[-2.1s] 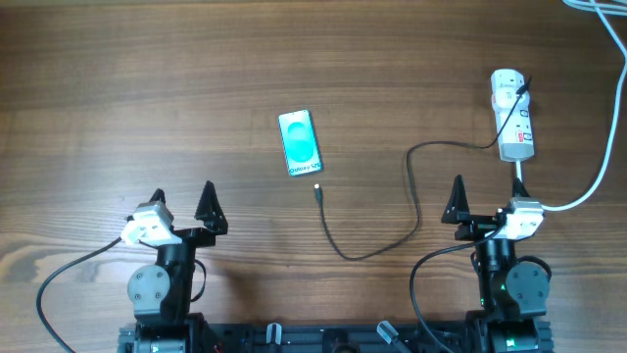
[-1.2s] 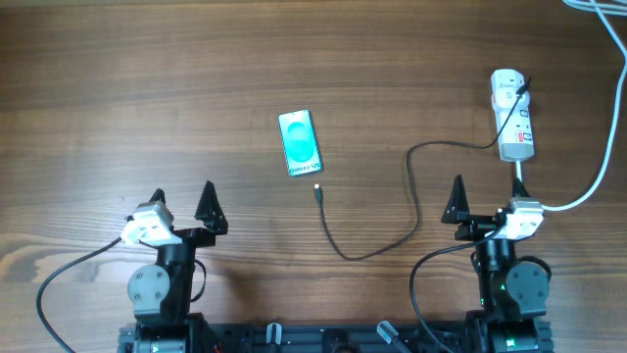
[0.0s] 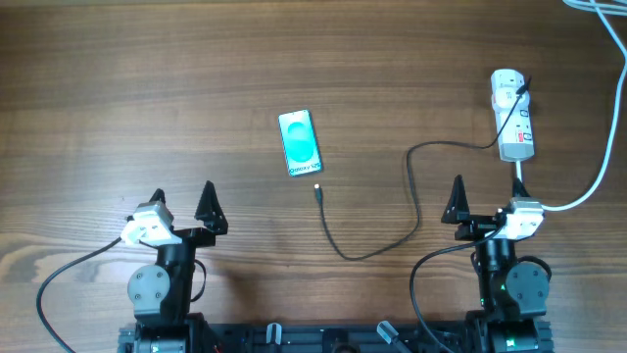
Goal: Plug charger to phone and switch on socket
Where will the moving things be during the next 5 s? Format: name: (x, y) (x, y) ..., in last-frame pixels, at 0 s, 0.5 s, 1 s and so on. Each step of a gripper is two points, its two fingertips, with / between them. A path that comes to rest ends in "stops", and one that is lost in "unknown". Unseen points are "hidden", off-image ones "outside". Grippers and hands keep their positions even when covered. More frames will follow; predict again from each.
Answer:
robot's left gripper: (162, 190)/(209, 183) (162, 190)/(209, 183) (162, 190)/(209, 183) (162, 190)/(209, 183) (162, 190)/(209, 183) (165, 189)/(211, 183) (167, 186)/(214, 181) (196, 163)/(236, 153) (200, 164)/(240, 154) (201, 166)/(239, 153) (188, 169)/(221, 147)

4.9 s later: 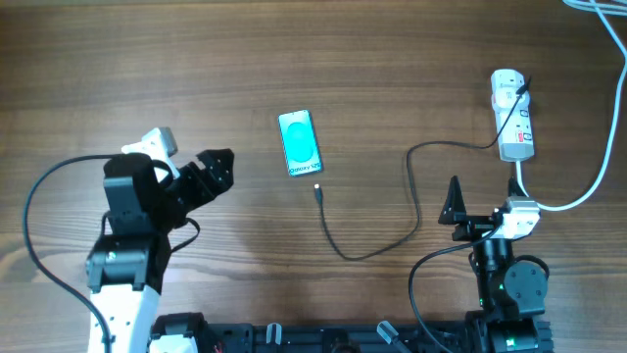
phone with turquoise screen: (300, 143) (300, 143) (300, 143) (300, 143) (298, 145) (293, 152) (284, 159) (285, 160) (286, 160) (286, 160) (279, 158)
robot's left gripper: (196, 171)/(229, 153) (189, 107)/(234, 80) (269, 135)/(311, 123) (287, 145)/(328, 139) (283, 147)/(320, 142) (277, 167)/(310, 163) (267, 180)/(299, 177) (248, 139)/(292, 136) (266, 151)/(308, 156) (271, 161)/(305, 164) (257, 162)/(292, 154)

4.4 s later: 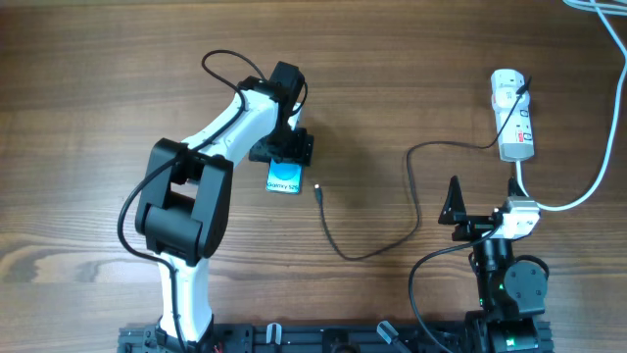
phone with turquoise screen: (287, 161) (281, 159) (274, 157) (269, 155) (269, 155) (269, 155) (271, 155) (277, 155) (280, 156) (283, 157) (285, 158)
robot's left gripper: (272, 160)/(306, 164) (260, 162)/(295, 156) (245, 159)/(285, 145) (251, 158)/(289, 146) (251, 158)/(290, 145) (251, 158)/(290, 145) (254, 159)/(290, 146) (263, 158)/(297, 147) (268, 159)/(299, 148) (261, 164)/(295, 153) (269, 165)/(299, 156)
robot's right gripper: (455, 178)/(508, 180) (455, 178)/(508, 180) (455, 178)/(508, 180) (454, 179)/(507, 179) (432, 186)/(483, 175) (457, 179)/(516, 167) (442, 150)/(502, 127) (389, 148)/(425, 136) (347, 161)/(379, 156) (334, 166)/(366, 159) (334, 165)/(366, 160)

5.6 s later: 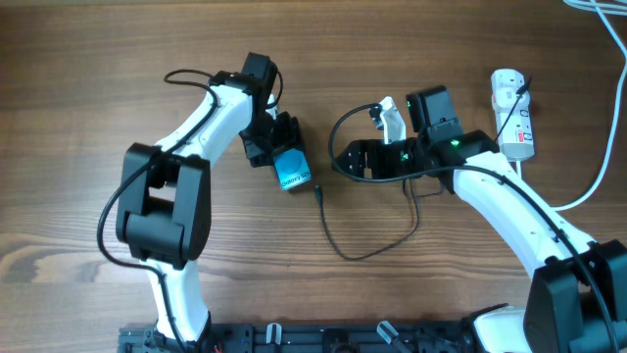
phone with turquoise screen: (288, 157) (292, 152) (298, 150) (301, 147) (285, 116) (279, 83) (277, 72) (282, 60) (280, 63) stops
robot's left gripper: (275, 162)/(303, 150) (282, 156)/(311, 144) (293, 154)/(321, 141) (293, 152)/(326, 136) (289, 101)/(308, 88) (295, 70)/(295, 69) (294, 67)/(293, 68) stops
robot's right gripper: (334, 165)/(367, 164) (307, 172)/(338, 173) (304, 164)/(321, 168) (310, 163)/(311, 163) (295, 136)/(295, 136) (288, 111)/(288, 111) (287, 98)/(287, 98) (288, 91)/(288, 91) (288, 96)/(288, 96) (287, 99)/(288, 99) (286, 104)/(290, 105)

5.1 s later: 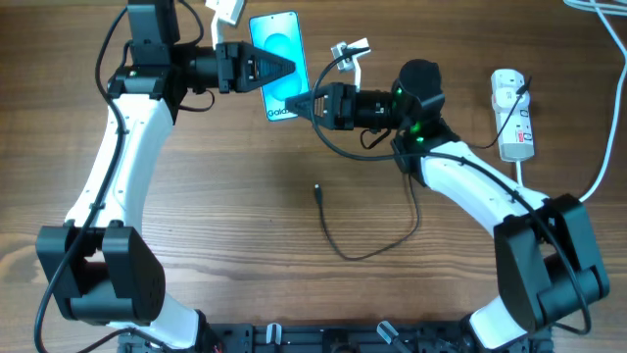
phone with turquoise screen: (279, 66) (272, 124) (282, 165) (286, 169) (288, 168) (290, 165) (266, 150) (224, 130) (216, 126) stops
robot's left gripper: (292, 67)/(292, 67) (266, 132)/(266, 132) (284, 164)/(284, 164) (285, 166)/(287, 166) (287, 165)/(292, 165) (289, 165)/(290, 165) (265, 121)/(266, 121) (225, 116)/(225, 116) (224, 125)/(224, 125) stops
robot's right gripper: (289, 104)/(294, 104) (325, 130)/(348, 142) (349, 129)/(383, 141) (351, 128)/(387, 140) (351, 128)/(387, 140) (351, 128)/(387, 140) (343, 160)/(364, 165) (315, 188)/(342, 181) (319, 214)/(341, 205) (322, 203)/(341, 196) (324, 200)/(333, 197)

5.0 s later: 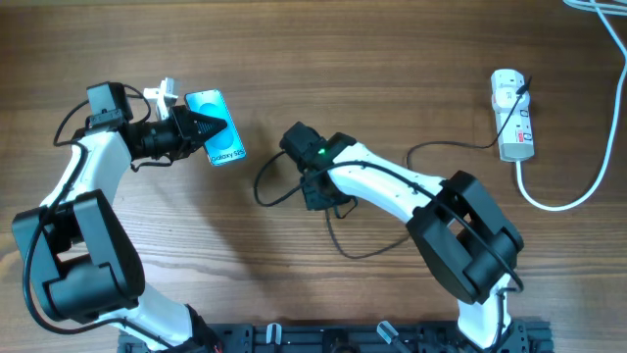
phone with turquoise screen: (216, 127) (216, 127) (215, 126) (218, 119) (225, 117) stops
black charger cable: (412, 183) (413, 182) (409, 180) (385, 174) (372, 171) (372, 171) (372, 170) (377, 163) stops
robot's left gripper: (224, 125)/(224, 124) (224, 124)/(224, 124) (224, 124)/(224, 124) (224, 113)/(224, 113) (235, 114)/(235, 114) stops
robot's right gripper: (324, 200)/(333, 197) (331, 196)/(331, 196) (316, 198)/(316, 198) (263, 194)/(264, 194) (245, 176)/(246, 176) (236, 183)/(236, 183) (244, 189)/(244, 189) (250, 180)/(251, 180) (246, 180)/(246, 179) (254, 183)/(254, 183) (253, 183)/(254, 182)

